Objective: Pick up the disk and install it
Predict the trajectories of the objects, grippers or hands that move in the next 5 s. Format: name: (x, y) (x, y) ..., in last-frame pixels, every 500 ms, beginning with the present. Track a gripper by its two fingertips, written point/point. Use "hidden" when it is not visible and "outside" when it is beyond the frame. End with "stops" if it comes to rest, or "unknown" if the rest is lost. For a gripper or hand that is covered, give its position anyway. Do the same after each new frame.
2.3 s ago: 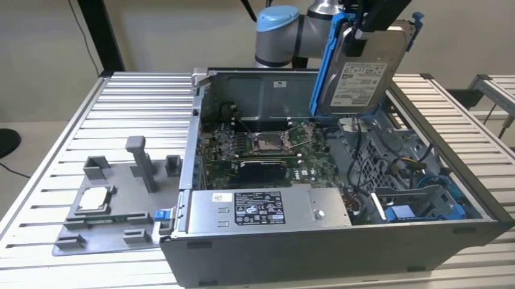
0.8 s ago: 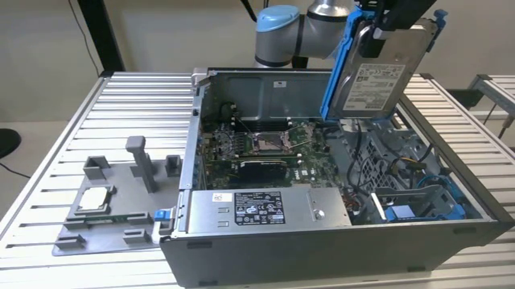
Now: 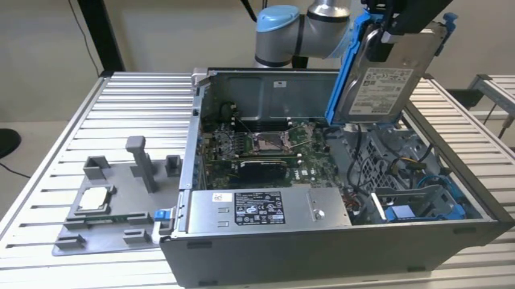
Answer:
hard disk in blue caddy: (386, 71) (392, 74) (399, 76) (407, 79) (415, 82) (423, 85) (430, 88) (438, 91) (446, 95) (453, 99) (461, 104)
gripper: (371, 54)/(371, 54) (376, 57)/(376, 57) (383, 59)/(383, 59) (391, 62)/(391, 62) (401, 64)/(401, 64) (410, 67)/(410, 67) (419, 70)/(419, 70) (429, 74)/(429, 74) (436, 78)/(436, 78) (444, 82)/(444, 82) (452, 87)/(452, 87)

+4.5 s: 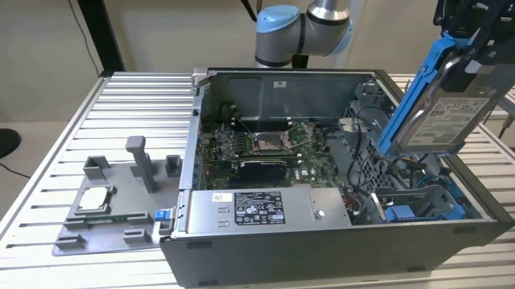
hard disk in blue caddy: (453, 99) (461, 104) (466, 108) (471, 112) (469, 115) (467, 119) (465, 125) (463, 130) (461, 134) (459, 137) (459, 139)
gripper: (444, 82)/(444, 82) (452, 87)/(452, 87) (458, 91)/(458, 91) (462, 94)/(462, 94) (462, 94)/(462, 94) (458, 101)/(458, 101) (456, 108)/(456, 108) (454, 115)/(454, 115) (452, 120)/(452, 120) (451, 122)/(451, 122) (450, 125)/(450, 125)

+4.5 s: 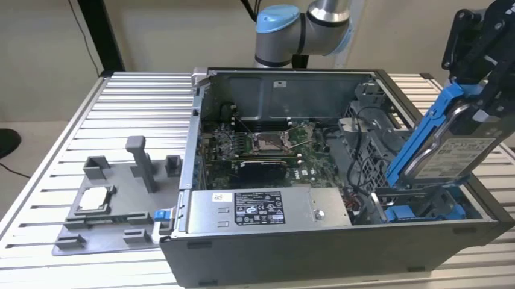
hard disk in blue caddy: (459, 137) (459, 139) (458, 140) (457, 142) (456, 144) (455, 147) (454, 151) (452, 155) (449, 158) stops
gripper: (451, 122)/(451, 122) (450, 125)/(450, 125) (449, 126)/(449, 126) (449, 126)/(449, 126) (449, 129)/(449, 129) (448, 132)/(448, 132) (448, 136)/(448, 136) (446, 141)/(446, 141) (443, 144)/(443, 144) (440, 147)/(440, 147) (437, 150)/(437, 150)

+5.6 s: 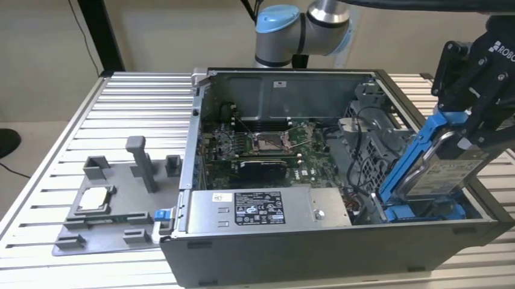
hard disk in blue caddy: (447, 159) (447, 158) (447, 158) (447, 157) (446, 159) (445, 161) (443, 163) (441, 166) (439, 170) (437, 172) (433, 177)
gripper: (439, 145)/(439, 145) (440, 143)/(440, 143) (441, 143)/(441, 143) (440, 143)/(440, 143) (439, 144)/(439, 144) (438, 147)/(438, 147) (435, 150)/(435, 150) (433, 154)/(433, 154) (430, 158)/(430, 158) (428, 161)/(428, 161) (427, 161)/(427, 161)

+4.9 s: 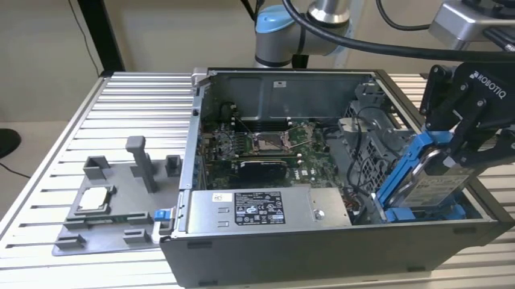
hard disk in blue caddy: (436, 173) (419, 193) (407, 206) (405, 210) (402, 213) stops
gripper: (427, 161)/(427, 161) (424, 153)/(435, 168) (416, 131)/(455, 183) (415, 131)/(455, 184) (415, 131)/(454, 184) (415, 132)/(454, 184) (414, 131)/(452, 183) (415, 129)/(451, 182) (419, 133)/(455, 186) (423, 137)/(459, 189) (419, 137)/(452, 188)

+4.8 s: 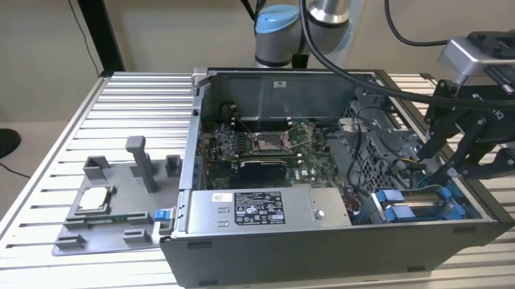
gripper: (421, 138)/(455, 189) (417, 133)/(447, 184) (415, 136)/(443, 187) (415, 138)/(439, 189) (414, 139)/(435, 189) (412, 139)/(431, 189) (411, 138)/(429, 188) (412, 136)/(430, 186) (413, 136)/(431, 186) (413, 137)/(431, 186) (416, 164)/(416, 164)

